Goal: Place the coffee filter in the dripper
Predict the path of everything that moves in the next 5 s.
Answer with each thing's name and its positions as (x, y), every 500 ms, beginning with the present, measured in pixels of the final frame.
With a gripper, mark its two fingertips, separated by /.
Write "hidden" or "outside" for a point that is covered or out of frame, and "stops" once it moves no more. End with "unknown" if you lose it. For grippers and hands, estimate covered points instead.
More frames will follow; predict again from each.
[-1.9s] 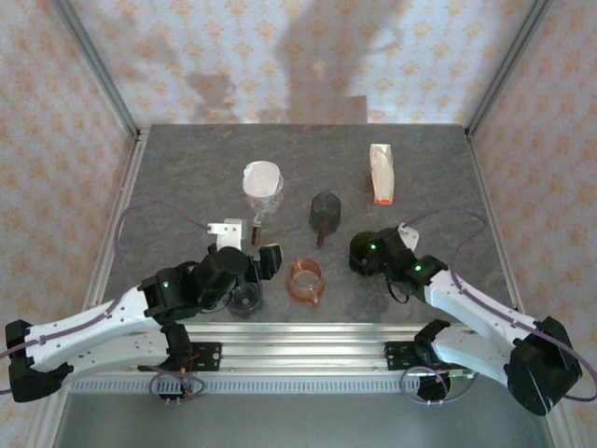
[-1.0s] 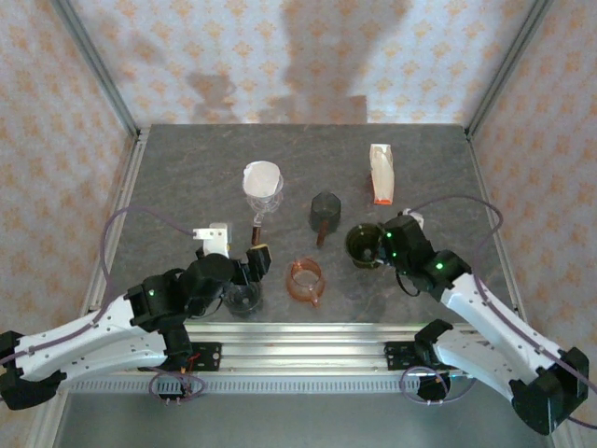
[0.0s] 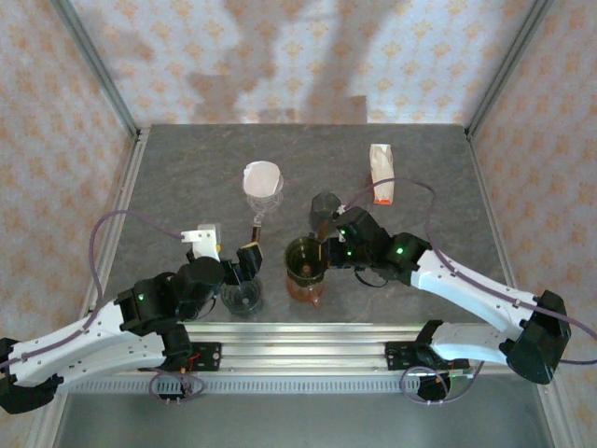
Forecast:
robot's left gripper: (220, 245)/(255, 244) (220, 245)/(255, 245) (219, 245)/(254, 244) (220, 245)/(254, 245) (221, 246)/(256, 245) (224, 247)/(260, 247) (229, 246)/(264, 247) (232, 246)/(267, 246) stops
robot's right gripper: (323, 251)/(324, 251) (321, 254)/(322, 254) (323, 257)/(323, 257) (318, 252)/(336, 253) (346, 215)/(363, 217) (382, 183)/(393, 185) (384, 164)/(393, 166) (383, 159)/(390, 161) (380, 160)/(387, 162) stops

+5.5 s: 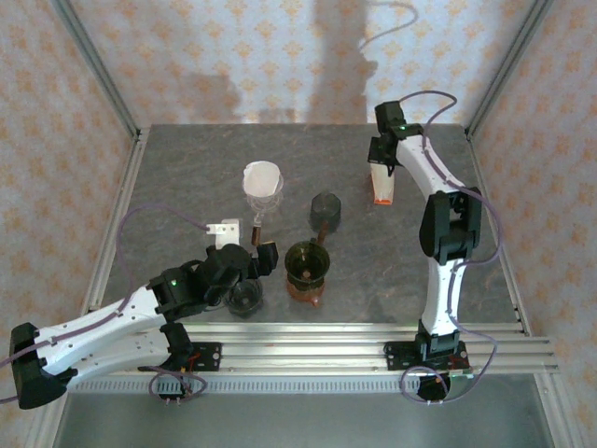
white paper coffee filter: (382, 174) (389, 175) (397, 201) (361, 232) (329, 259) (323, 257) (315, 256) (312, 257) stops
robot's left gripper: (236, 245)/(270, 244) (239, 244)/(273, 243) (241, 245)/(274, 243) (234, 247)/(266, 246) (233, 248)/(266, 247) (233, 248)/(266, 247) (233, 248)/(266, 247) (235, 249)/(268, 248) (262, 238)/(286, 241) (276, 245)/(294, 251) (276, 248)/(291, 253)
robot's right gripper: (385, 158)/(385, 158) (398, 156)/(398, 156) (395, 182)/(395, 182) (359, 226)/(359, 226) (329, 244)/(329, 244) (313, 242)/(313, 242) (305, 247)/(305, 247) (295, 252)/(303, 249) (312, 244)/(328, 240) (330, 250)/(347, 246) (326, 249)/(341, 246)

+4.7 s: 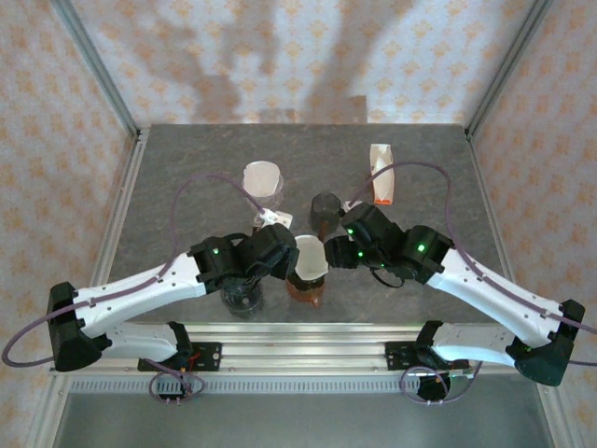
robot's right gripper: (330, 249)/(347, 245) (323, 253)/(336, 249) (326, 252)/(329, 251) (327, 252)/(329, 251) (326, 252)/(329, 251) (326, 252)/(329, 251) (323, 253)/(333, 250) (325, 250)/(329, 249) (326, 252)/(327, 251) (326, 252)/(327, 252) (321, 254)/(332, 251)

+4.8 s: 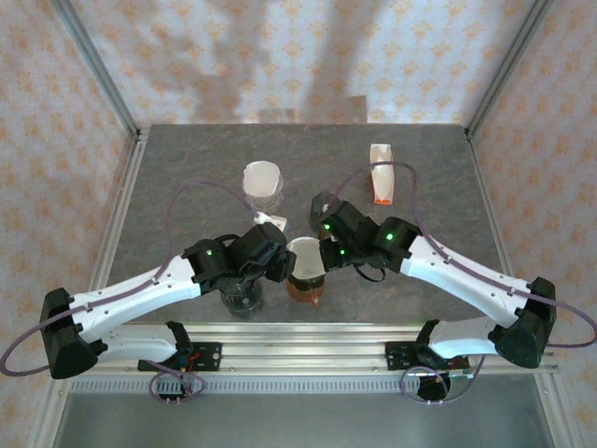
robot's right gripper: (326, 253)/(327, 252) (312, 254)/(332, 248) (309, 261)/(330, 254) (310, 267)/(330, 260) (309, 267)/(329, 260) (309, 267)/(329, 260) (309, 266)/(329, 259) (311, 252)/(333, 246) (323, 251)/(345, 245) stops

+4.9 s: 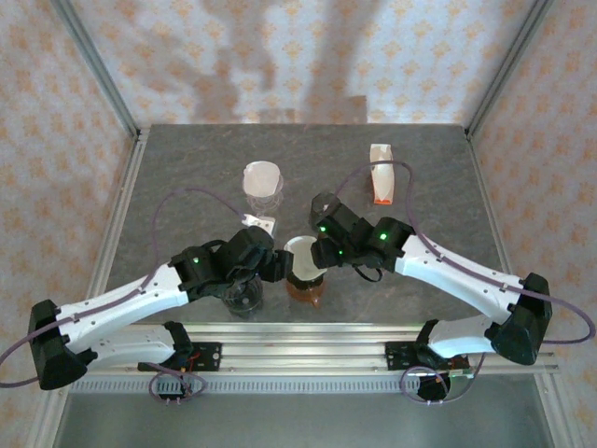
robot's left gripper: (268, 253)/(289, 257) (266, 251)/(292, 256) (274, 247)/(294, 251) (280, 249)/(290, 251) (279, 251)/(293, 254) (276, 252)/(291, 256) stops
robot's right gripper: (320, 253)/(342, 248) (319, 254)/(341, 248) (318, 255)/(340, 249) (319, 255)/(340, 250) (319, 256)/(340, 250) (317, 258)/(339, 252) (312, 266)/(333, 260) (310, 267)/(332, 260) (310, 265)/(332, 258) (315, 247)/(338, 241) (324, 241)/(348, 237)

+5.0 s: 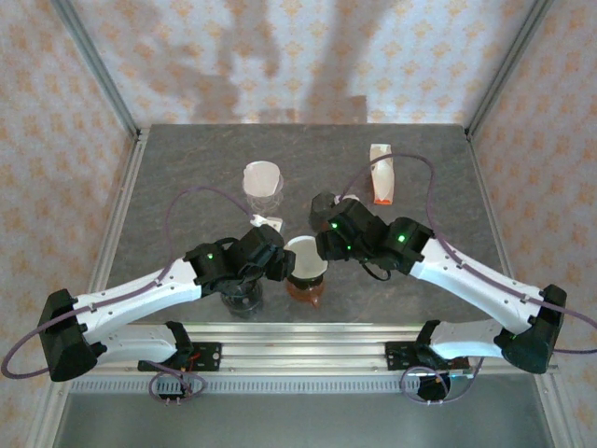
dark green dripper: (307, 265) (307, 265) (307, 265) (307, 265) (307, 265) (307, 265) (307, 265) (302, 259) (287, 236) (279, 227) (275, 223)
white paper coffee filter: (305, 258) (305, 258) (306, 258) (306, 258) (306, 258) (306, 258) (306, 258) (302, 252) (287, 227) (280, 217) (276, 213)
amber glass server: (305, 282) (305, 282) (305, 282) (305, 282) (305, 282) (305, 282) (305, 282) (302, 277) (288, 255) (281, 246) (277, 242)
robot's left gripper: (275, 255)/(291, 258) (272, 253)/(291, 256) (269, 248)/(287, 251) (249, 246)/(270, 248) (215, 267)/(243, 264) (214, 272)/(242, 267) (214, 272)/(243, 267) (209, 273)/(238, 268) (204, 276)/(232, 269) (202, 278)/(230, 271) (211, 279)/(241, 273)
robot's right gripper: (324, 242)/(348, 237) (324, 242)/(348, 237) (328, 241)/(352, 236) (343, 250)/(366, 246) (340, 297)/(355, 294) (330, 308)/(337, 307) (323, 305)/(325, 304) (313, 296)/(315, 296) (296, 275)/(298, 275) (283, 261)/(286, 261) (285, 272)/(298, 272)

